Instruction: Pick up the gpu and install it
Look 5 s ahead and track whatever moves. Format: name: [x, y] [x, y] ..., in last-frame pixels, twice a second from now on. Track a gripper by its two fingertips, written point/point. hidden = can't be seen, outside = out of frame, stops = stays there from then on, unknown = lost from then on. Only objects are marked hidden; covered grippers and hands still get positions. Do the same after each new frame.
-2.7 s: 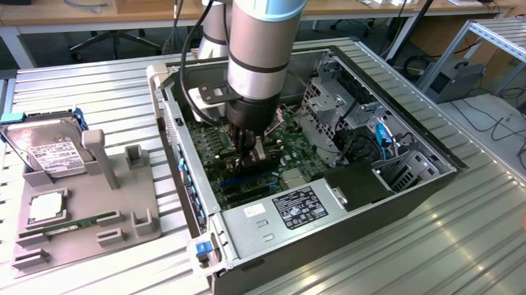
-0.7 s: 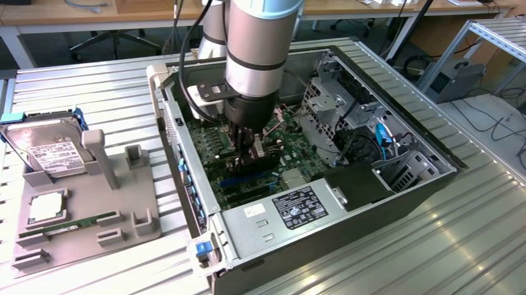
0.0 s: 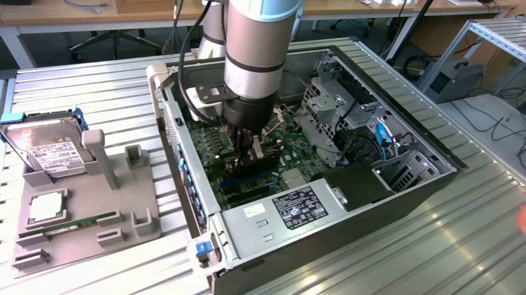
gripper: [238, 160]/[241, 167] [238, 160]/[241, 167] [238, 161]/[241, 168] [238, 160]/[242, 170] [238, 157]/[242, 167] [237, 145]/[242, 155] [239, 147]/[241, 151] [244, 148]/[244, 148] [253, 145]/[253, 146] [259, 144]/[259, 144] [260, 144]/[260, 144]

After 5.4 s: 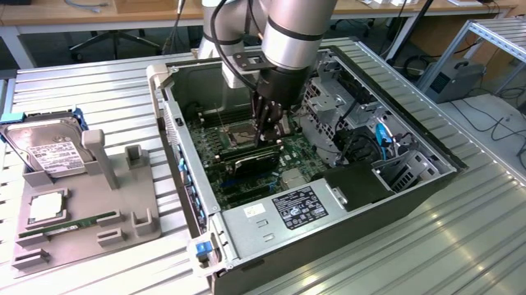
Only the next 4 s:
gripper: [260, 144]/[260, 144] [259, 144]/[259, 144] [252, 146]/[252, 147] [244, 150]/[244, 150] [240, 153]/[240, 153] [238, 157]/[238, 157] [231, 160]/[231, 161] stops

